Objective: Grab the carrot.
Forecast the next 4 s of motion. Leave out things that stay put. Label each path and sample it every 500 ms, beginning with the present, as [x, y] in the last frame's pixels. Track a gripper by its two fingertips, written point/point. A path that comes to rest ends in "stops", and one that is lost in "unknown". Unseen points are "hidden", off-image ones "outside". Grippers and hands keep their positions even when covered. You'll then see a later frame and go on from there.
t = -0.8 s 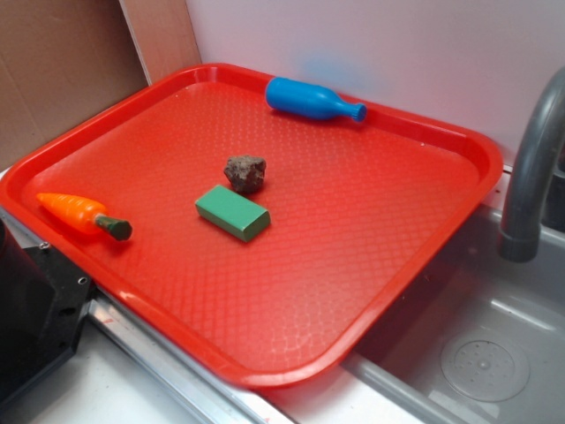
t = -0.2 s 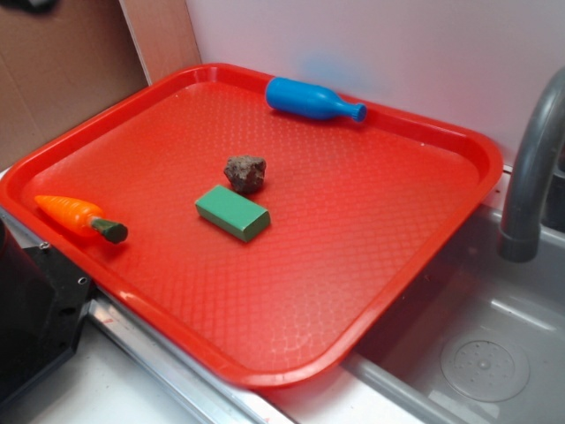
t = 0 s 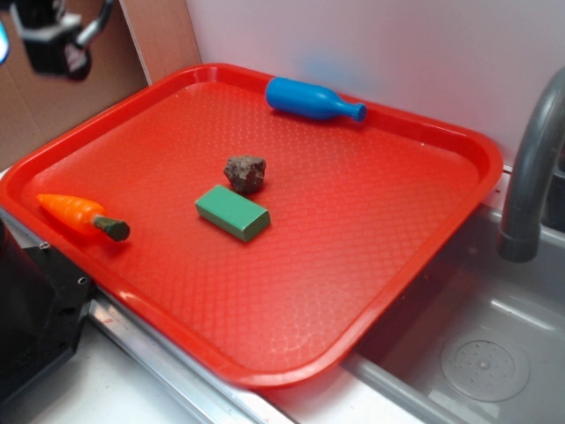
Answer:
orange toy carrot: [83, 216] [83, 216] [84, 216] [89, 214] [103, 205] [104, 191] [93, 131] hidden hidden
robot's right gripper: outside/[63, 85] [6, 201]/[82, 183] [46, 230]/[116, 210] [66, 227]/[135, 214] [86, 220]/[149, 215] [100, 219]/[143, 216] [88, 148]/[125, 154] outside outside

